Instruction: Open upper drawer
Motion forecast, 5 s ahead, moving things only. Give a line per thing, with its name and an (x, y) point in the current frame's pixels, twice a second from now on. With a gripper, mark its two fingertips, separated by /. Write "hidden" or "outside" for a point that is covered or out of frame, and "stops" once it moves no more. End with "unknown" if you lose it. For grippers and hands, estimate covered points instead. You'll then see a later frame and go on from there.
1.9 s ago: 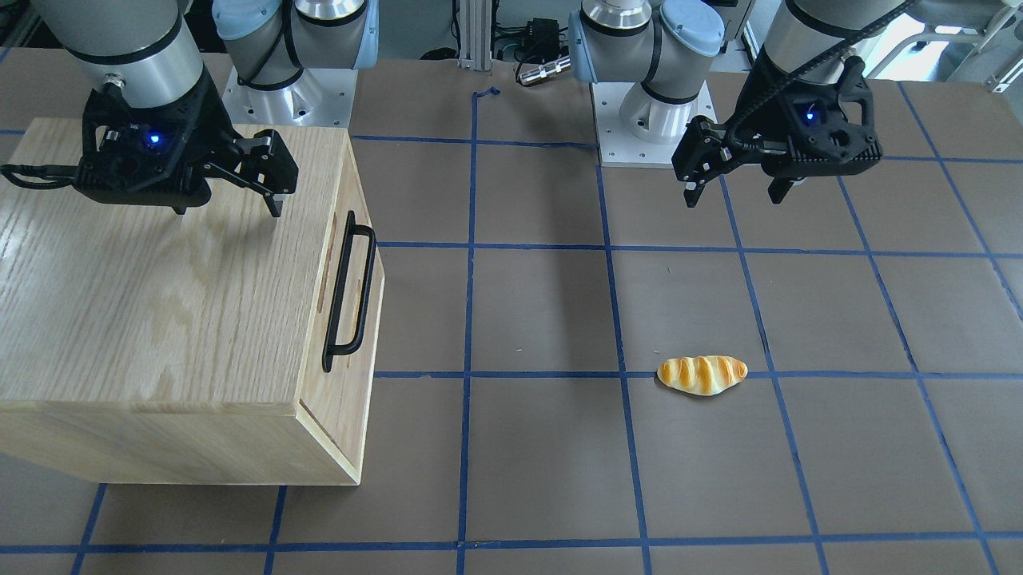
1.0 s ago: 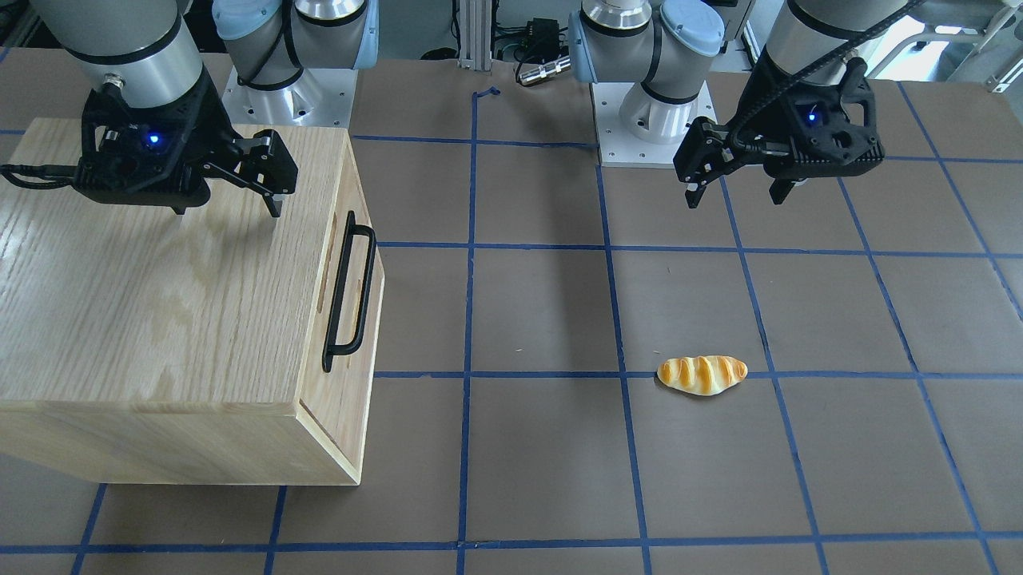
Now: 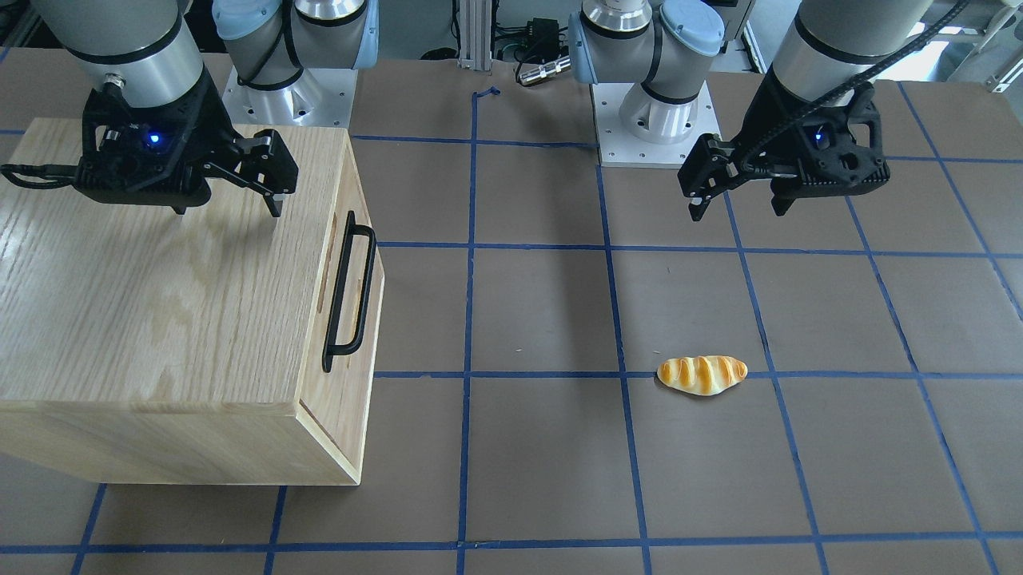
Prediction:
robot's left gripper: (776, 201)/(698, 209) (737, 226)/(658, 232) (612, 257)/(537, 261) (522, 293)/(447, 288) (465, 299)/(391, 287) (445, 294)/(372, 281) (438, 295)/(367, 281) (437, 299)/(367, 286) (442, 304)/(372, 291) (456, 311)/(386, 300) (464, 314)/(393, 303)

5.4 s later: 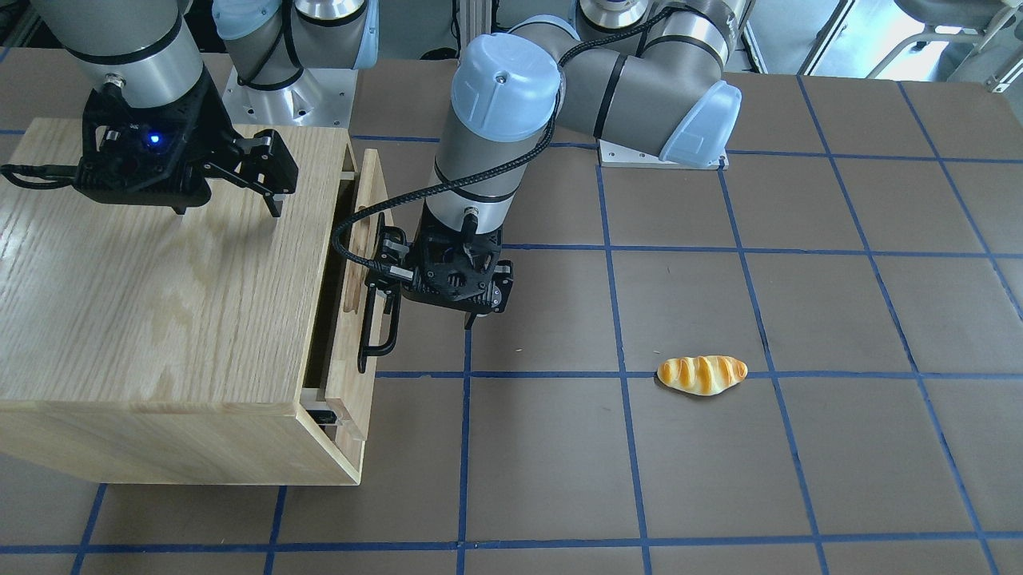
wooden upper drawer with black handle: (348, 291) (354, 291) (360, 292) (366, 292) (371, 292) (376, 292) (380, 293) (384, 294) (389, 294) (393, 294) (398, 294)
robot's left gripper: (469, 316)/(398, 305) (479, 319)/(407, 308) (493, 323)/(421, 311) (506, 330)/(434, 318) (519, 337)/(446, 324) (529, 342)/(456, 328) (536, 344)/(463, 329) (544, 346)/(472, 331) (555, 350)/(482, 334) (565, 351)/(492, 334) (573, 354)/(500, 336)

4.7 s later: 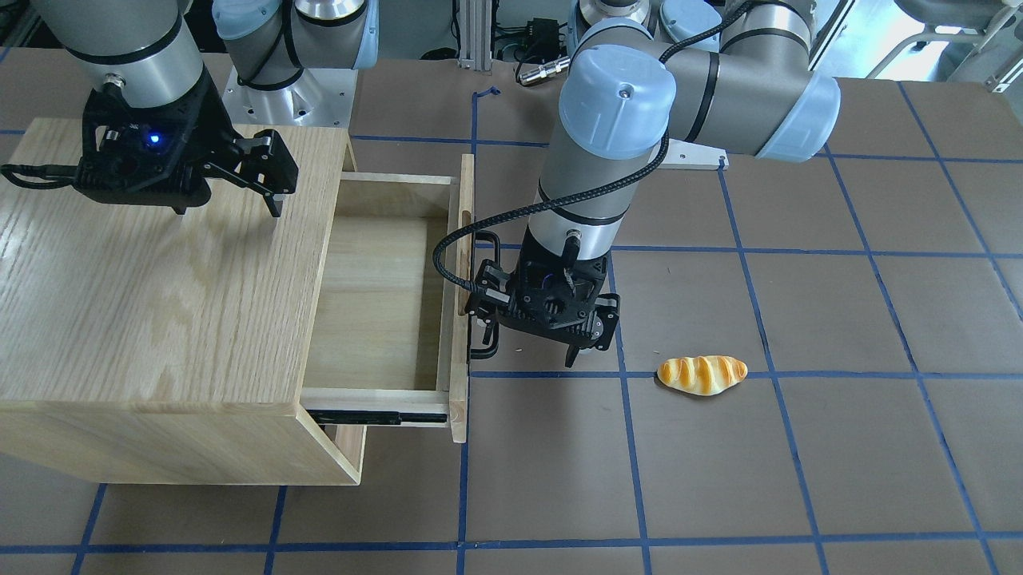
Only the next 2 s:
robot's left gripper: (568, 352)/(495, 335) (577, 356)/(504, 337) (600, 330)/(525, 314) (688, 260)/(607, 257) (782, 213)/(702, 222)

